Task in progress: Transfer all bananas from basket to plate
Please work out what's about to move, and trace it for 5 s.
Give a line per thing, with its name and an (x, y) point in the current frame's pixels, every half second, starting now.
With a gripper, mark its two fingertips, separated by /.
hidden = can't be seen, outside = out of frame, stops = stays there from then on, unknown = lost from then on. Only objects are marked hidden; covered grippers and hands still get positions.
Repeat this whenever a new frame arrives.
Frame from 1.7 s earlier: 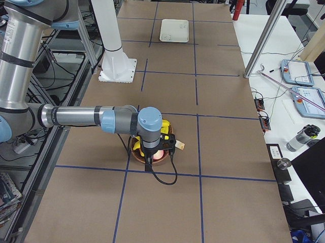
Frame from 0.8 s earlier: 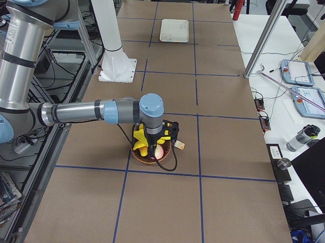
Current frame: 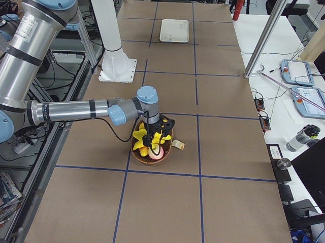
yellow banana: (142, 136) (142, 136) (142, 136) (141, 135) (140, 128) (153, 110) (166, 93) (173, 76) (174, 61) (172, 56) (171, 53)
robot's left gripper: outside outside outside outside outside outside outside/(183, 1) (188, 8)/(183, 9) (183, 26)/(176, 25) (174, 38)/(166, 35) (164, 45)/(156, 41)
robot's right gripper: (159, 134)/(151, 146) (156, 136)/(147, 147) (154, 137)/(146, 147) (151, 141)/(147, 146) (148, 131)/(145, 136) (149, 107)/(146, 113) (166, 90)/(164, 96) (176, 70)/(173, 75) (174, 57)/(172, 62) (173, 52)/(171, 56) (172, 50)/(170, 54)

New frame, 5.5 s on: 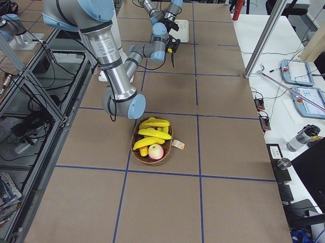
yellow banana: (170, 50) (169, 49) (172, 46) (175, 43) (178, 40) (181, 30) (183, 20) (180, 20) (176, 19) (175, 20) (175, 22)
robot's left gripper: (163, 47)/(155, 43) (162, 48)/(155, 44) (160, 47)/(156, 45) (161, 47)/(157, 45) (170, 41)/(167, 40) (182, 30)/(181, 29) (180, 23)/(180, 23) (176, 18)/(177, 20) (174, 20)/(174, 22) (173, 23)/(173, 25) (173, 24)/(172, 26)
robot's right gripper: (170, 47)/(167, 52) (169, 47)/(167, 52) (169, 47)/(167, 52) (173, 41)/(168, 52) (176, 42)/(170, 54) (180, 51)/(173, 62) (176, 61)/(169, 69) (173, 68)/(167, 77) stops

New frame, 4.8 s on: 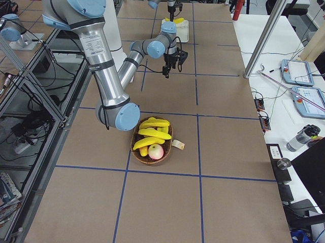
yellow banana: (154, 124) (154, 124) (154, 124) (154, 124) (154, 124) (154, 124) (154, 124) (154, 124) (155, 122) (159, 110) (167, 92)
robot's left gripper: (173, 23)/(172, 25) (174, 25)/(173, 27) (175, 21)/(174, 25) (179, 16)/(177, 20) (179, 16)/(178, 20) (179, 16)/(178, 20) (179, 16)/(178, 20) (179, 16)/(178, 20) (179, 16)/(178, 20) (179, 16)/(178, 20) (182, 17)/(180, 21)
robot's right gripper: (174, 69)/(167, 78) (173, 69)/(167, 78) (173, 68)/(167, 77) (168, 73)/(163, 83) (158, 90)/(156, 100) (157, 110)/(156, 121) (151, 116)/(150, 127) (148, 120)/(147, 129) (148, 123)/(148, 127) (149, 112)/(148, 116) (159, 93)/(158, 98)

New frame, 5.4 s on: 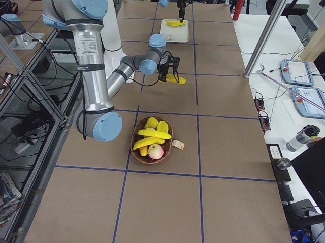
yellow banana: (173, 79) (171, 71) (169, 62) (168, 55) stops
robot's left gripper: (184, 20)/(182, 23) (186, 28)/(185, 28) (181, 35)/(182, 34) (174, 43)/(176, 41) (167, 53)/(168, 51) (166, 56)/(168, 55) (167, 57)/(169, 56) (169, 57)/(170, 57) stops
robot's right gripper: (166, 78)/(165, 82) (167, 64)/(166, 69) (162, 56)/(161, 61) (161, 51)/(160, 56) (161, 51)/(160, 56) (161, 51)/(160, 56) stops

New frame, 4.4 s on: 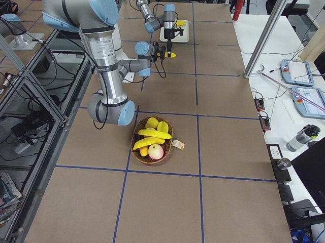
yellow banana: (166, 55) (166, 54) (168, 53) (171, 47) (175, 41) (176, 34) (177, 30) (177, 27) stops
robot's left gripper: (171, 57)/(170, 57) (170, 57)/(170, 57) (172, 56)/(172, 56) (177, 52)/(177, 52) (182, 44)/(183, 44) (182, 34)/(184, 36) (179, 29)/(181, 31) (185, 24)/(187, 26) stops
robot's right gripper: (159, 51)/(158, 56) (159, 50)/(158, 56) (160, 44)/(158, 56) (161, 46)/(159, 58) (168, 56)/(164, 67) (173, 65)/(169, 75) (176, 74)/(173, 84) (175, 78)/(173, 88) stops

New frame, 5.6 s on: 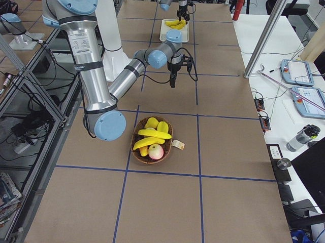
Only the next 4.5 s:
robot's left gripper: (180, 22)/(187, 24) (182, 20)/(188, 22) (184, 18)/(186, 20) (185, 17)/(185, 19) (184, 17)/(181, 20) stops
robot's right gripper: (175, 77)/(173, 87) (175, 77)/(172, 88) (170, 82)/(169, 93) (161, 92)/(160, 103) (157, 105)/(157, 117) (154, 118)/(153, 131) (150, 123)/(148, 135) (148, 125)/(147, 136) (148, 128)/(146, 139) (148, 129)/(148, 135)

